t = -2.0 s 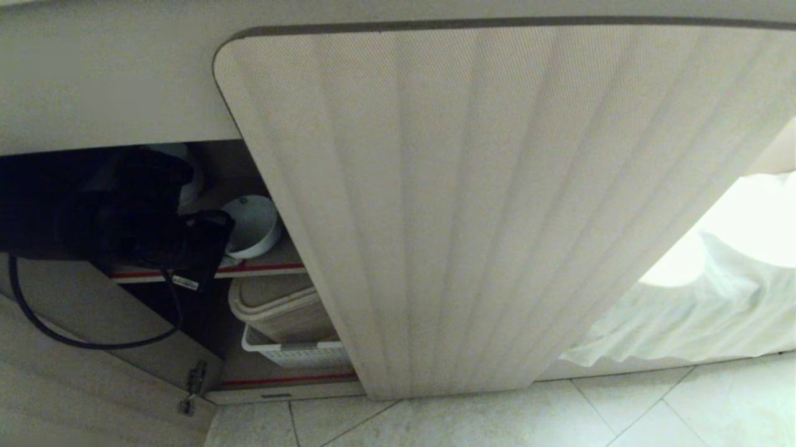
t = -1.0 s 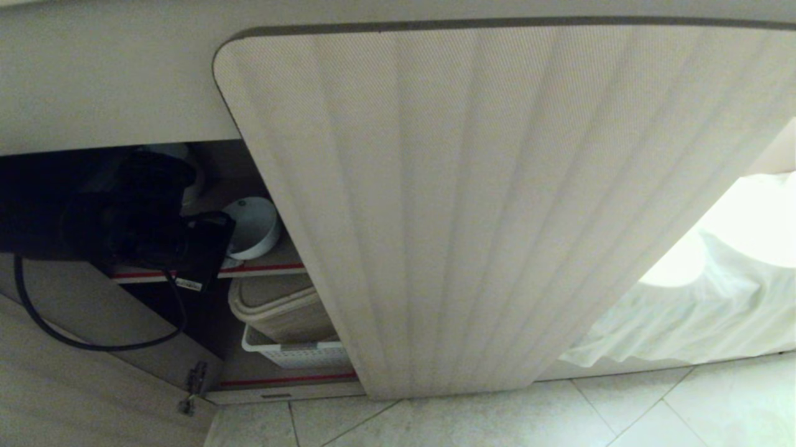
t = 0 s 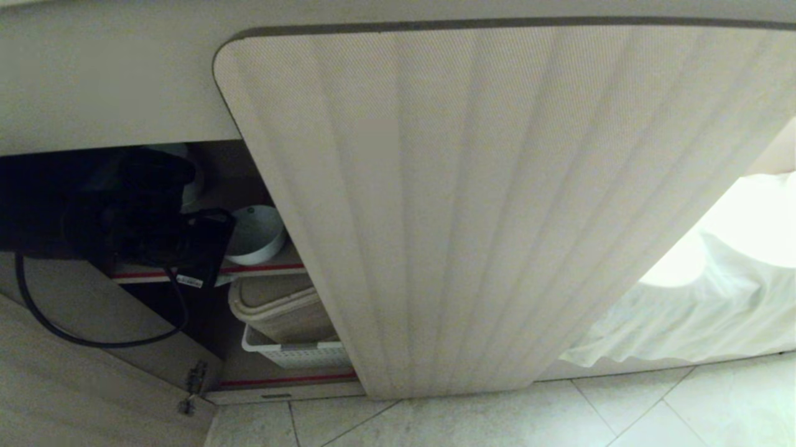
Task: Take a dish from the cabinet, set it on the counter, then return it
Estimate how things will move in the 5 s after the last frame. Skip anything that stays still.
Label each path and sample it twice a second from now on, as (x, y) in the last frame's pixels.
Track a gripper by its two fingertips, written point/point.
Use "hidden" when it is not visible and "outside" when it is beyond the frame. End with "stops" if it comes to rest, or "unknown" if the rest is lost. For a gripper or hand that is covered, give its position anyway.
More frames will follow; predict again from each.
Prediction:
robot's left gripper: (224, 273)/(238, 228) (219, 279)/(239, 228) (215, 281)/(244, 231) (206, 283)/(241, 233) (205, 265)/(246, 219) (194, 264)/(237, 218) (183, 262)/(233, 219) (180, 276)/(232, 234) (185, 268)/(212, 247) (184, 269)/(186, 268) (145, 303)/(147, 302)

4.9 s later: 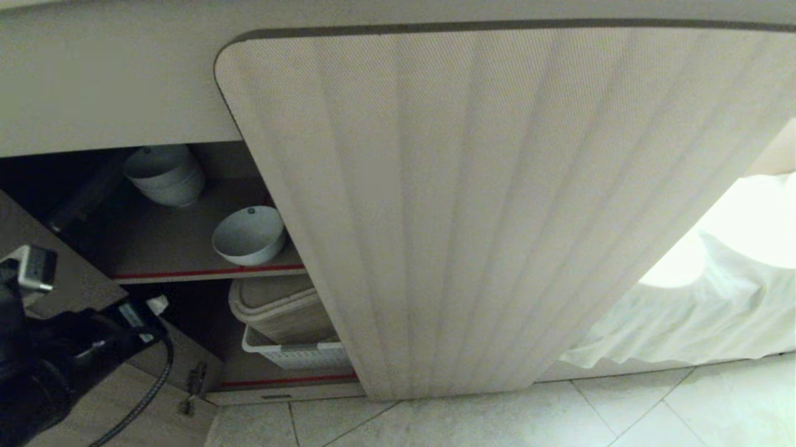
white bowl: (249, 236) (249, 236) (249, 236) (249, 236) (249, 236) (249, 236) (249, 236) (251, 233) (256, 224) (261, 215) (270, 198)
beige ribbed cabinet door: (77, 391) (77, 391) (77, 391) (77, 391) (77, 391) (77, 391) (77, 391) (78, 388) (81, 378) (83, 367) (87, 345)
robot's left gripper: (151, 297)/(153, 296) (111, 349)/(114, 348) (54, 403)/(57, 402) (33, 444)/(36, 444) outside outside stops

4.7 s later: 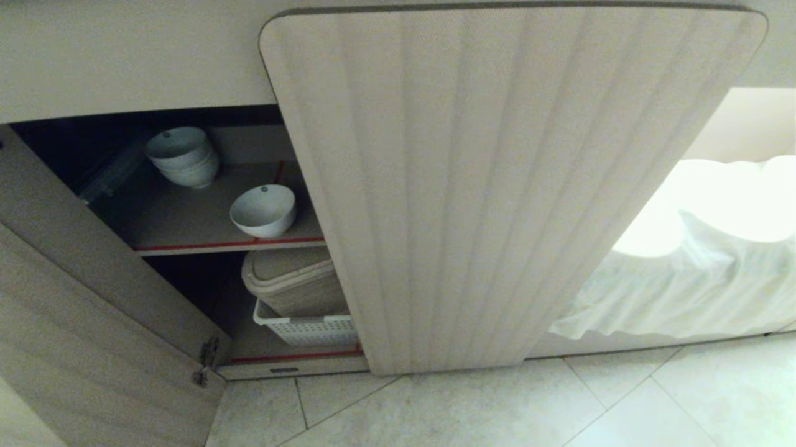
white bowl: (264, 211) (275, 187) (286, 163) (295, 144) stops
beige ribbed cabinet door: (85, 363) (89, 329) (93, 295) (97, 268) stops

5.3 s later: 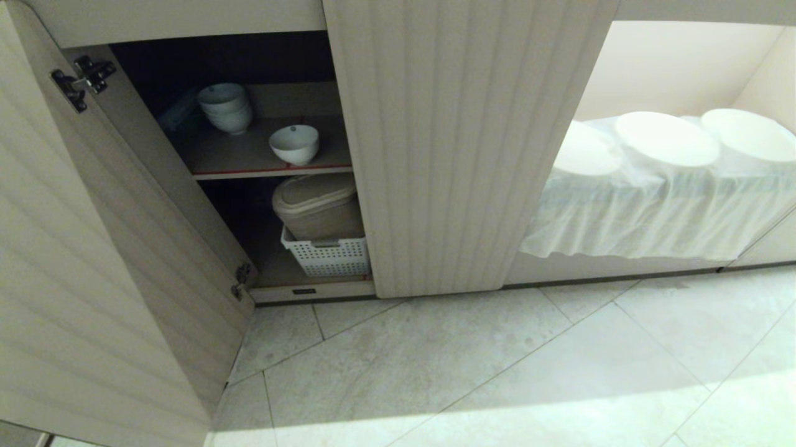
white bowl: (295, 144) (295, 144) (295, 144) (295, 144) (295, 144) (295, 144) (295, 144) (288, 145) (297, 147) (331, 148) (354, 148)
beige ribbed cabinet door: (97, 268) (97, 268) (97, 268) (97, 268) (97, 268) (97, 268) (97, 268) (93, 274) (96, 274) (110, 261) (119, 253)

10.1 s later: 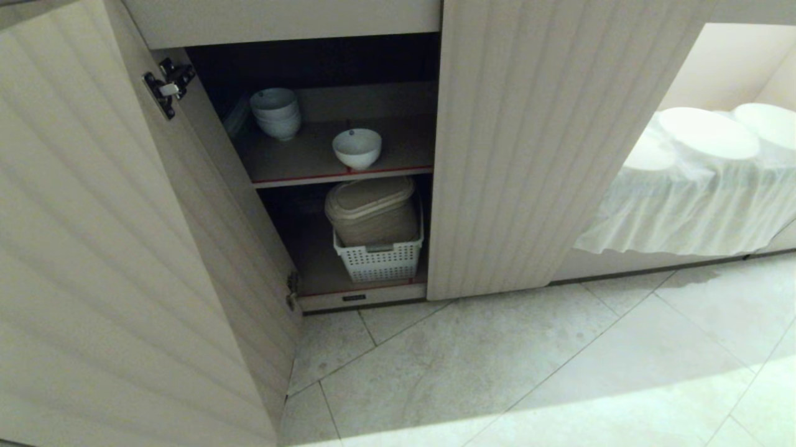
beige ribbed cabinet door: (121, 252) (121, 252) (121, 252) (121, 252) (121, 252) (121, 252) (122, 252) (126, 251) (133, 246) (147, 234) (210, 210)
robot's left gripper: outside outside outside outside outside outside outside outside outside (55, 276)/(57, 277) (172, 202)/(174, 202)

